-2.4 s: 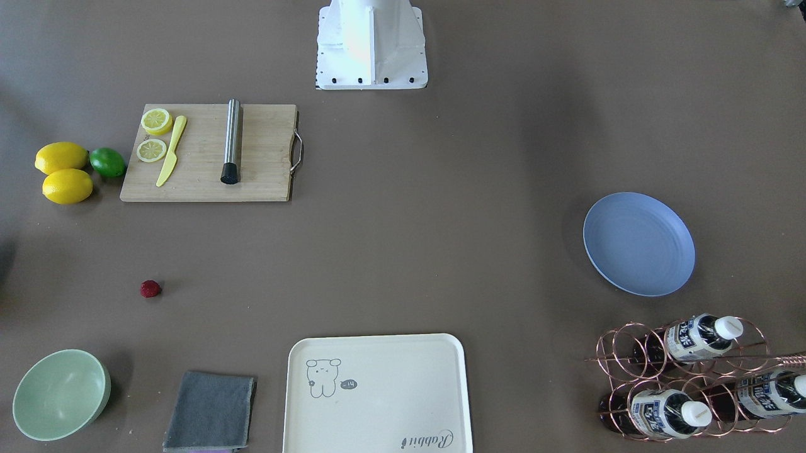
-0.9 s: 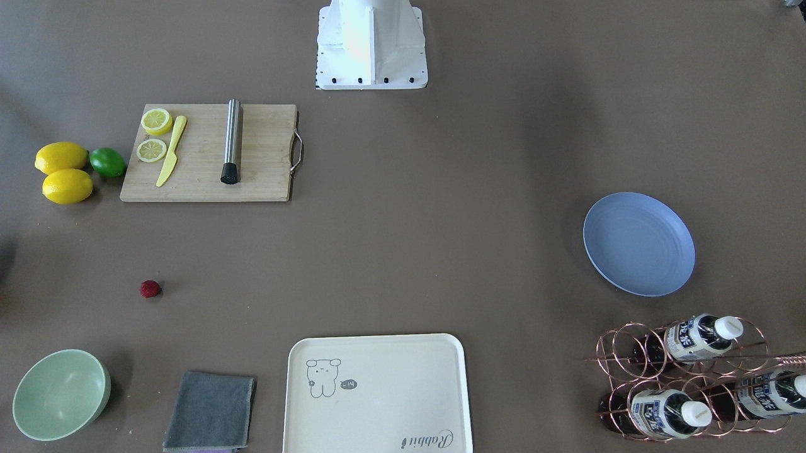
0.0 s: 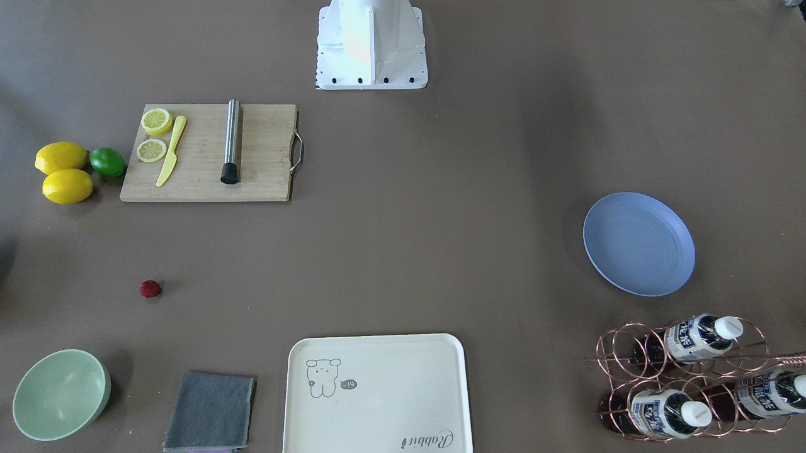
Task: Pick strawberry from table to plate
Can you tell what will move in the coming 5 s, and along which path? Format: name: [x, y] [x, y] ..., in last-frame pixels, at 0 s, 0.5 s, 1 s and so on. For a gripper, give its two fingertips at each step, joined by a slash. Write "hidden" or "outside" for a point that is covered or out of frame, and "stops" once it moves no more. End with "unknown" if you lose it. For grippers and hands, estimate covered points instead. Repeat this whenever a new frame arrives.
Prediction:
robot's left gripper: outside outside outside outside outside outside outside outside outside outside outside/[778, 209]
robot's right gripper: outside outside outside outside outside outside outside outside outside outside [45, 226]/outside

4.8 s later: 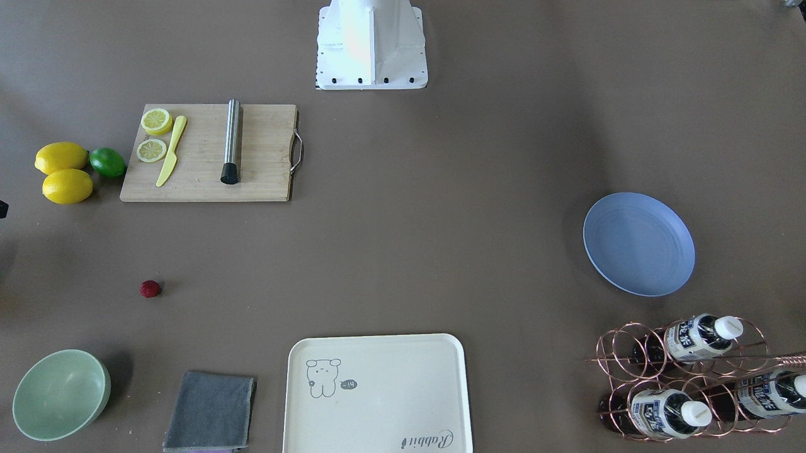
blue plate: [639, 244] [639, 244] [639, 244] [637, 243] [632, 240] [627, 235] [592, 220] [540, 206] [487, 195] [433, 184] [379, 173]
robot's left gripper: outside/[799, 199] [771, 237]/[730, 229] [714, 244]/[678, 237] [706, 244]/[672, 238] [690, 244]/[672, 240] [673, 239]/[672, 239] [678, 233]/[677, 232] [600, 213]/[599, 213] [504, 199]/[503, 198] [441, 181]/[440, 181] [422, 173]/[421, 172]
robot's right gripper: [24, 218]/outside [76, 241]/[17, 250] [82, 257]/[25, 263] [91, 264]/[36, 269] [95, 263]/[42, 268] [96, 263]/[42, 268] [98, 269]/[44, 273] [103, 273]/[49, 277] [133, 270]/[81, 277] [147, 276]/[95, 283] [156, 283]/[106, 289]

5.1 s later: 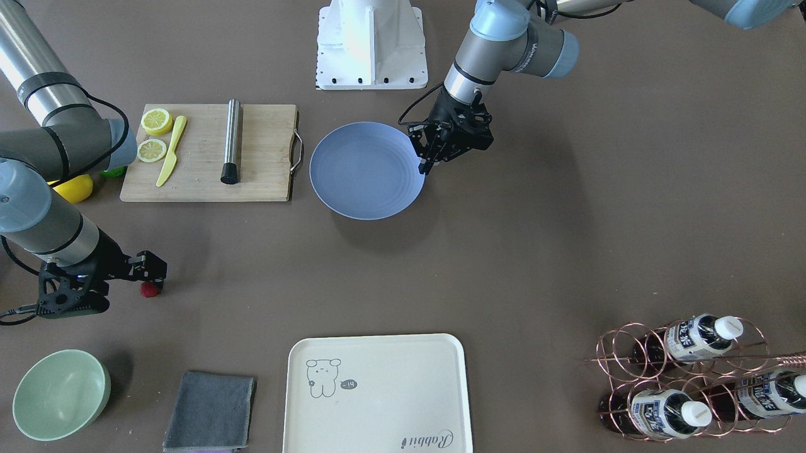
blue plate: [368, 171] [368, 171] [370, 172] [374, 177] [377, 181] stops
red strawberry: [151, 289] [151, 289] [151, 289] [151, 289] [151, 289] [175, 285] [226, 275] [292, 248] [350, 214] [361, 203] [371, 192]
robot's left gripper: [422, 173]/[421, 173] [423, 174]/[421, 173] [424, 174]/[422, 174] [428, 177]/[426, 177] [445, 178]/[410, 173] [450, 179]/[411, 173] [489, 203]/[447, 196] [575, 226]/[529, 218] [676, 231]/[627, 225] [730, 225]/[682, 223] [747, 211]/[703, 208]
robot's right gripper: [159, 285]/[108, 291] [166, 290]/[116, 296] [169, 288]/[119, 294] [165, 289]/[129, 293] [158, 291]/[141, 293] [166, 294]/[149, 297] [219, 290]/[202, 293] [302, 251]/[286, 254] [373, 206]/[357, 209] [391, 184]/[377, 188] [385, 186]/[371, 189]

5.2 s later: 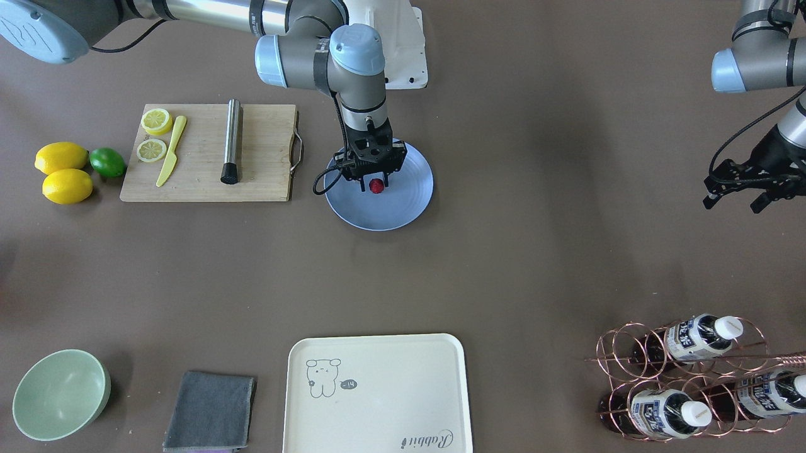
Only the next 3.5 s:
robot's left gripper: [752, 210]/[708, 206] [763, 209]/[718, 205] outside/[790, 191] outside outside outside outside outside
robot's right gripper: [384, 187]/[365, 190] [393, 173]/[350, 180] [312, 181]/[263, 189] [150, 211]/[92, 225] outside outside outside outside

